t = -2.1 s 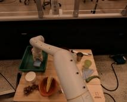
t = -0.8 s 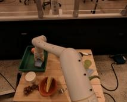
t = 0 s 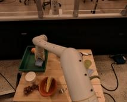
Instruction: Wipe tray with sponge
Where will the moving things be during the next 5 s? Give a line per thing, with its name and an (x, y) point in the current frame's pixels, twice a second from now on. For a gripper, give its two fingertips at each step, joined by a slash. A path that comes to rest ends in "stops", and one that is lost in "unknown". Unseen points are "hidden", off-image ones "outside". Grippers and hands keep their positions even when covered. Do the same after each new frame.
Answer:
blue sponge: (39, 63) (39, 61) (37, 62) (35, 62) (37, 63) (39, 62) (38, 60) (36, 61) (37, 63) (40, 63) (39, 61)
robot's right gripper: (39, 62)/(38, 61) (41, 59)/(40, 59) (36, 58)/(35, 58) (33, 61)/(32, 61) (35, 65)/(34, 65) (38, 63)/(37, 63) (37, 60)/(36, 60) (34, 61)/(33, 62) (36, 64)/(34, 65) (39, 63)/(38, 64) (38, 60)/(37, 61)

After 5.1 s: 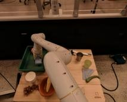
blue sponge: (38, 61) (36, 63) (38, 64) (40, 63) (38, 61) (36, 62) (37, 64) (40, 63) (40, 61) (38, 61) (38, 61)
robot's right gripper: (37, 60)/(36, 61) (34, 63)/(32, 63) (36, 65)/(34, 65) (39, 63)/(38, 63) (38, 61)/(36, 61) (33, 62)/(31, 63) (36, 64)/(34, 65) (40, 63)/(39, 63) (38, 61)/(37, 61) (36, 61)/(35, 61) (36, 61)/(35, 61)

